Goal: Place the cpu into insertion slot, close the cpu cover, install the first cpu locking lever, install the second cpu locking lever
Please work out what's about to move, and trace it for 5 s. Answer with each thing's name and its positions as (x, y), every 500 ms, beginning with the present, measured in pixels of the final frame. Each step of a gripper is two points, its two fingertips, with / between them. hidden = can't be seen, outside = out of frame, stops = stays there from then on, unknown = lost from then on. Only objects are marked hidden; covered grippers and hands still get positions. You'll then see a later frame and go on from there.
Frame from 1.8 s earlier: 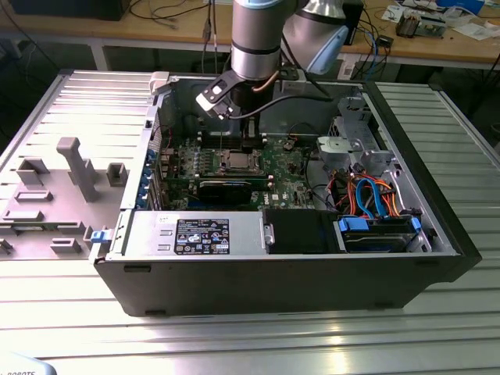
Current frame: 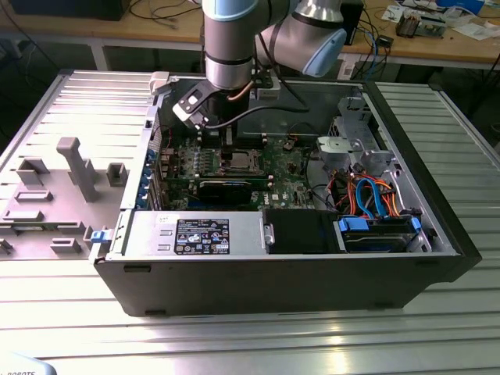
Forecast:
gripper: (226, 158)/(226, 158) (224, 160)/(224, 159) (224, 161)/(224, 161) (224, 162)/(224, 162) (224, 160)/(224, 159) (225, 158)/(225, 158) (237, 158)/(237, 158) (240, 158)/(240, 158) stops

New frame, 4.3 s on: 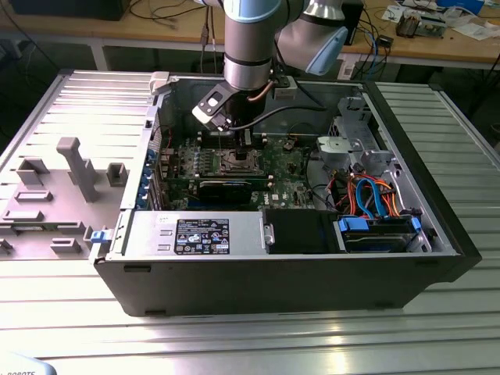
gripper: (240, 158)/(240, 158) (240, 158)/(240, 158) (241, 154)/(241, 154) (241, 151)/(241, 150) (241, 147)/(241, 147) stops

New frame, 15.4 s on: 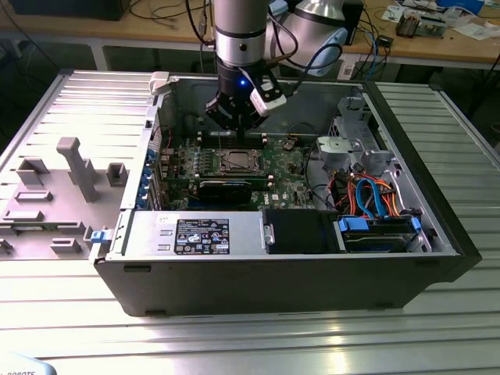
gripper: (240, 143)/(240, 143) (225, 143)/(225, 143) (217, 144)/(216, 144) (212, 143)/(212, 143) (212, 139)/(212, 139) (212, 135)/(212, 135) (213, 133)/(212, 133) (215, 133)/(215, 133) (218, 133)/(218, 133) (214, 133)/(214, 133) (212, 132)/(212, 132)

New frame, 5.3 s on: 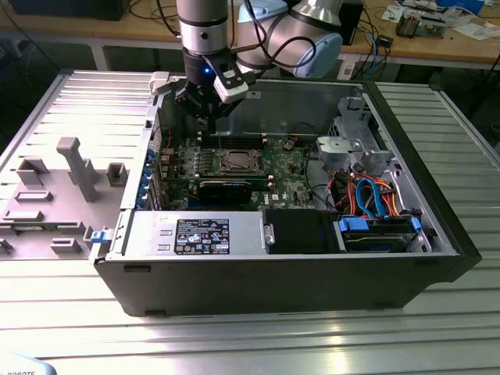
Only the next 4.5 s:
metal CPU locking lever: (220, 138) (221, 138) (229, 140) (234, 141) stops
gripper: (213, 131)/(212, 131) (216, 131)/(215, 131) (223, 131)/(223, 131) (230, 132)/(229, 132) (231, 132)/(231, 132) (232, 134)/(231, 134) (232, 136)/(232, 136) (234, 137)/(234, 137) stops

